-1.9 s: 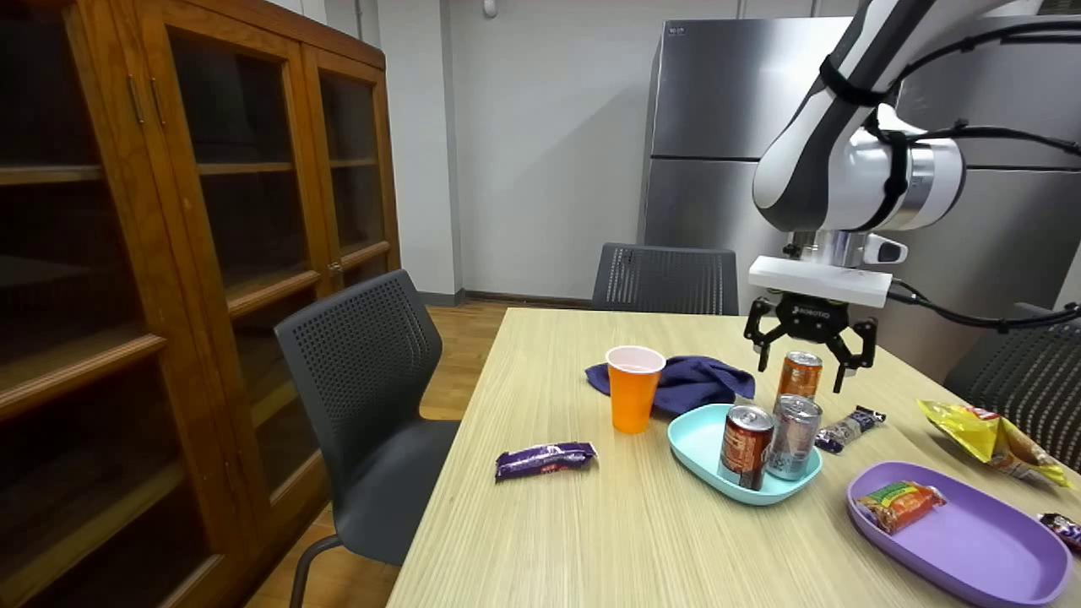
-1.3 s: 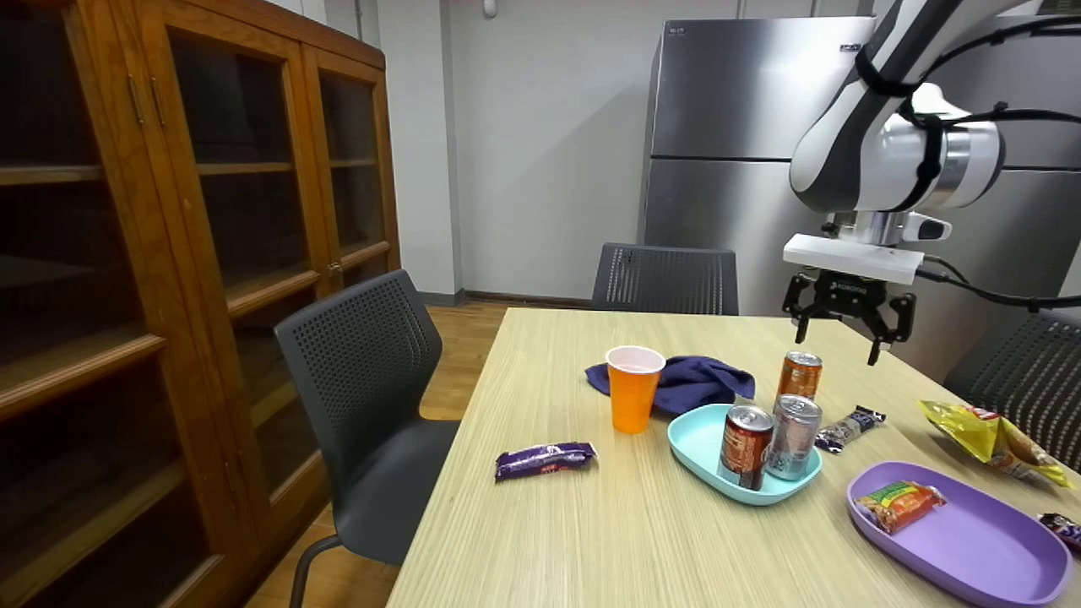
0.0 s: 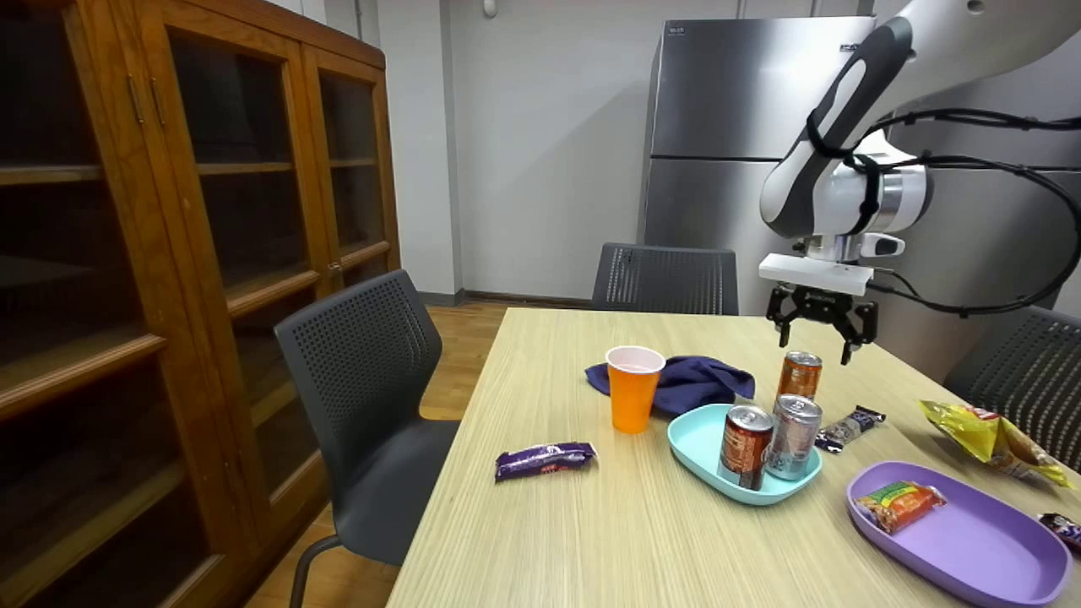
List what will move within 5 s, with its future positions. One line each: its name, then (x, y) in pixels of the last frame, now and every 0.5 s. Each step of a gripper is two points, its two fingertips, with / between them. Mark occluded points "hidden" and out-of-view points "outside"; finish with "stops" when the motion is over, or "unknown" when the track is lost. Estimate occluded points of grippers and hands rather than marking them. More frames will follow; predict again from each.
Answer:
orange soda can: (797, 382) (797, 382) (797, 382) (797, 382) (799, 383) (799, 376) (795, 354) (770, 354) (757, 378) (752, 392) (752, 398)
gripper: (844, 362)/(786, 348) (837, 363)/(780, 350) (838, 372)/(782, 360) (839, 374)/(783, 362) (829, 378)/(789, 369) (825, 375)/(787, 367) (821, 345)/(781, 337) (797, 344)/(756, 335) (784, 370)/(741, 362) (778, 382)/(735, 374) (780, 388)/(737, 382)

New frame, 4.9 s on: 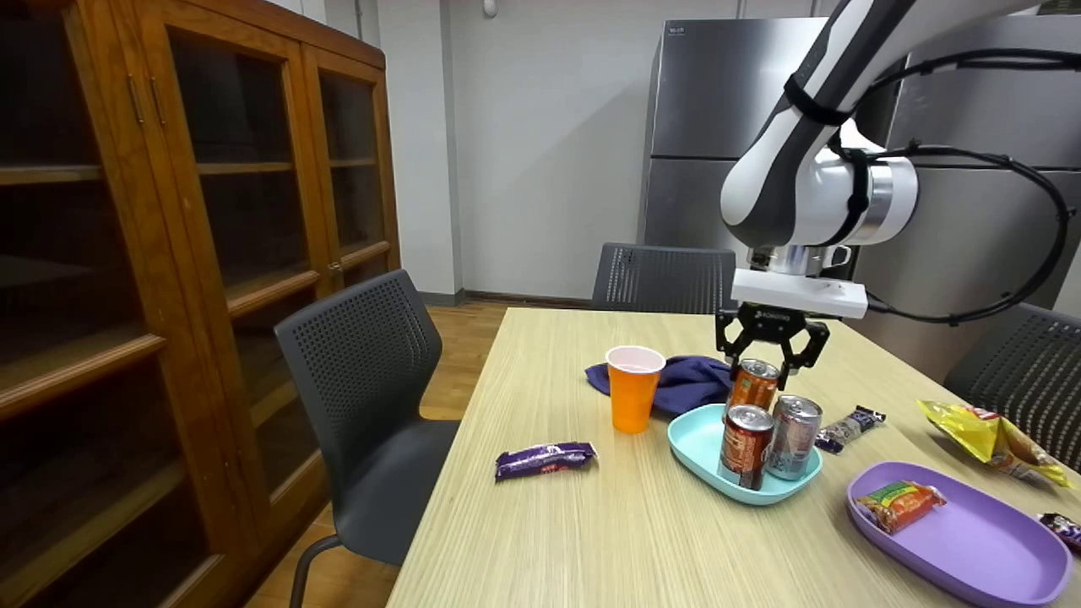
gripper: (778, 386)/(735, 379) (779, 394)/(736, 388) (777, 397)/(735, 391) (774, 392)/(732, 386) (777, 391)/(726, 384) (787, 376)/(726, 368) (808, 349)/(747, 335) (859, 357)/(796, 337) (889, 382)/(825, 360) (884, 407)/(822, 385) (879, 418)/(819, 396)

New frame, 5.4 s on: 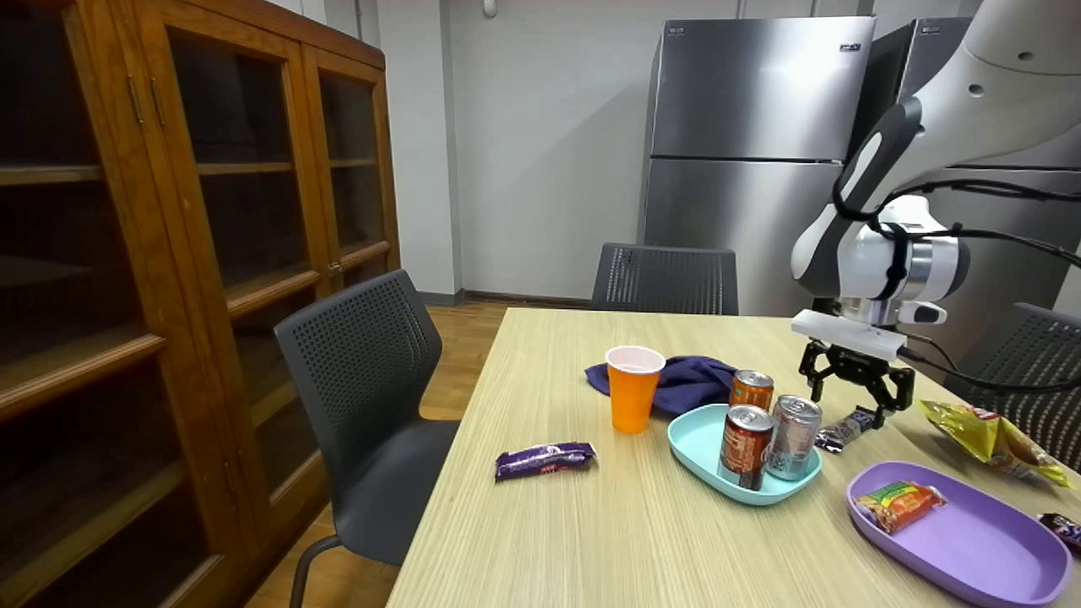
silver and dark wrapped snack bar: (850, 429) (848, 429) (843, 422) (848, 408) (867, 389) (891, 406) (917, 437) (940, 467) (935, 478) (928, 493) (935, 509)
gripper: (877, 427)/(818, 405) (869, 434)/(821, 416) (849, 427)/(835, 422) (852, 409)/(839, 405) (872, 389)/(859, 385) (902, 399)/(886, 393) (934, 435)/(916, 429) (955, 469)/(936, 461) (947, 483)/(928, 474) (943, 495)/(924, 486) (950, 507)/(931, 498)

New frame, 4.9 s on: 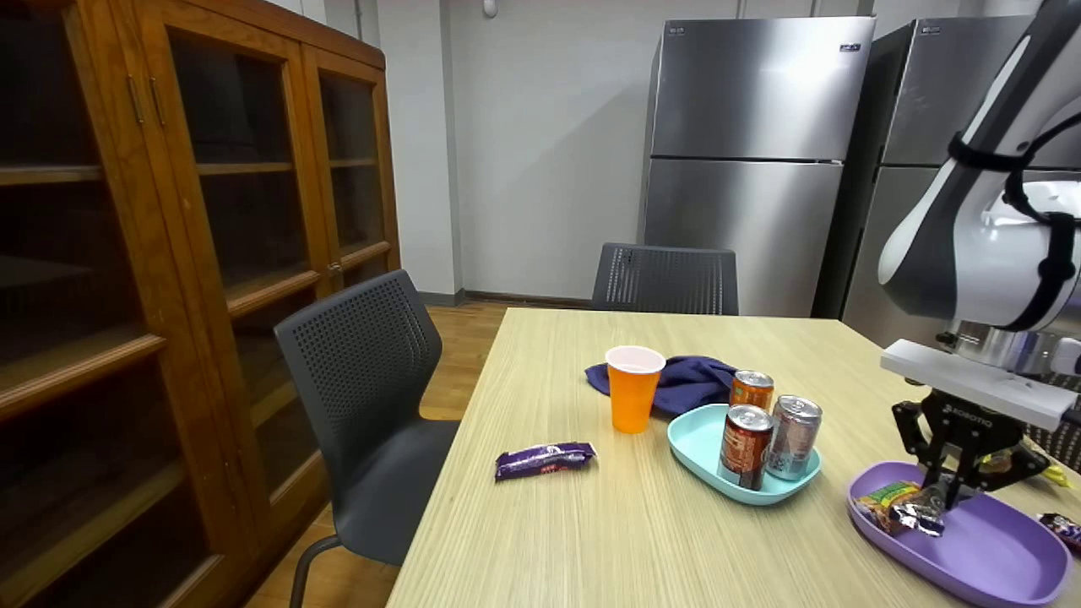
silver and dark wrapped snack bar: (932, 505) (950, 529) stops
gripper: (949, 506)/(930, 496) (963, 501)/(915, 478) (1021, 470)/(931, 426) outside/(997, 430) outside/(997, 429) outside/(1021, 442) outside outside outside outside/(1079, 535) outside

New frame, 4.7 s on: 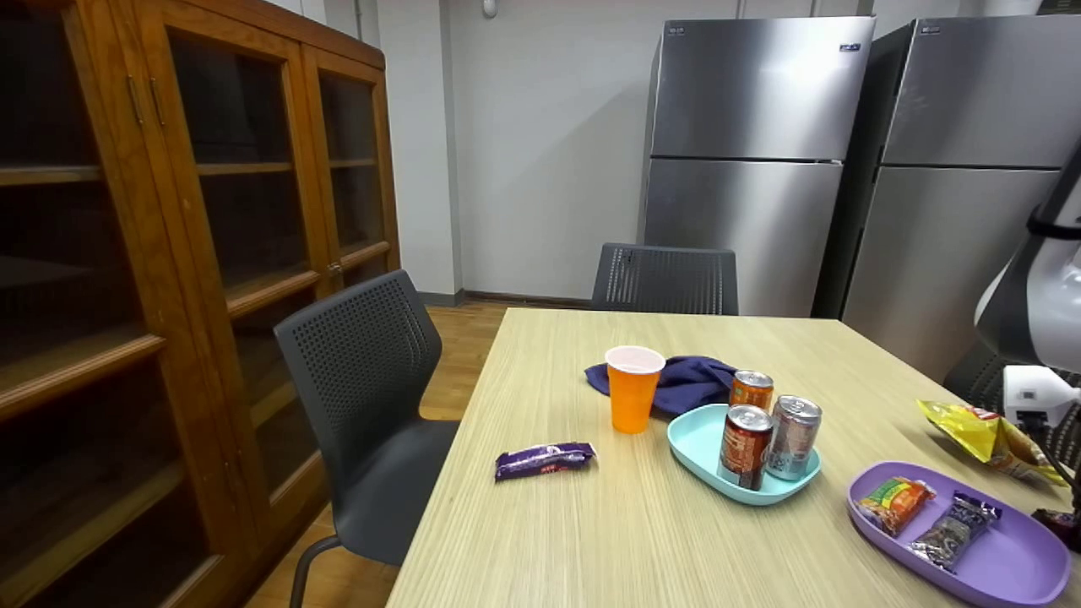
dark brown wrapped candy bar: (1064, 530) hidden (1071, 494) (1024, 487) (998, 504) (976, 520) (999, 547) (1015, 562) stops
gripper: outside/(1079, 541) outside outside (1039, 507)/(1023, 497) (965, 516)/(949, 505) (985, 538)/(966, 528) (999, 547)/(977, 536) (1074, 544)/(988, 507) outside/(981, 465) (1078, 491)/(963, 448) (1079, 492)/(965, 449)

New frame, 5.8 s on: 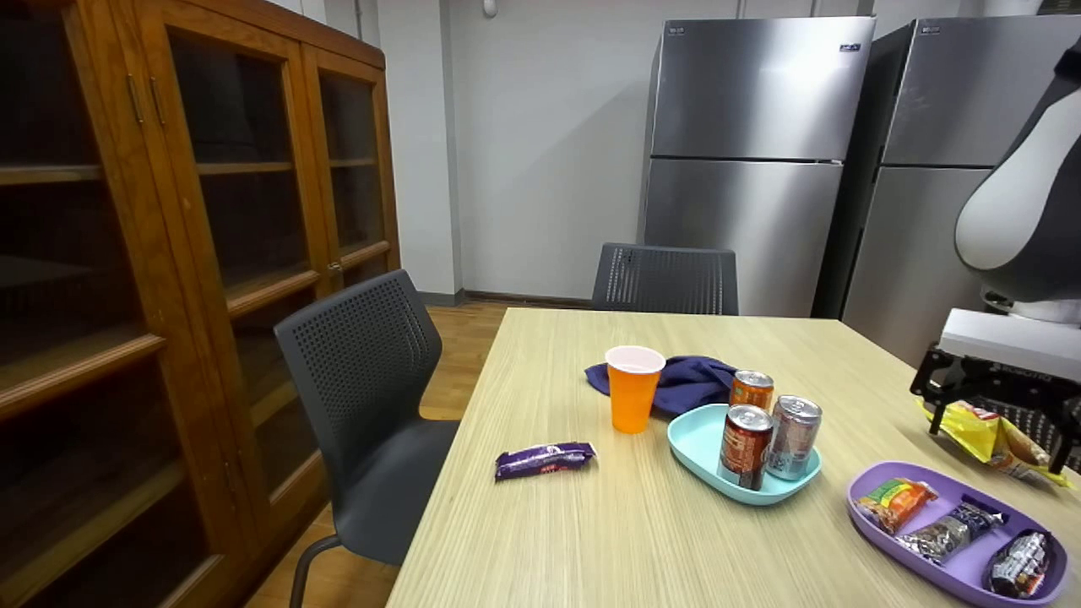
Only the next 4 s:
gripper: (1050, 465)/(940, 433) (961, 405)/(868, 388) (865, 375)/(783, 362) (787, 384)/(706, 366) (732, 407)/(651, 385) (693, 419)/(616, 395) (637, 420)/(570, 396) (629, 421)/(564, 398) (636, 425)/(572, 399)

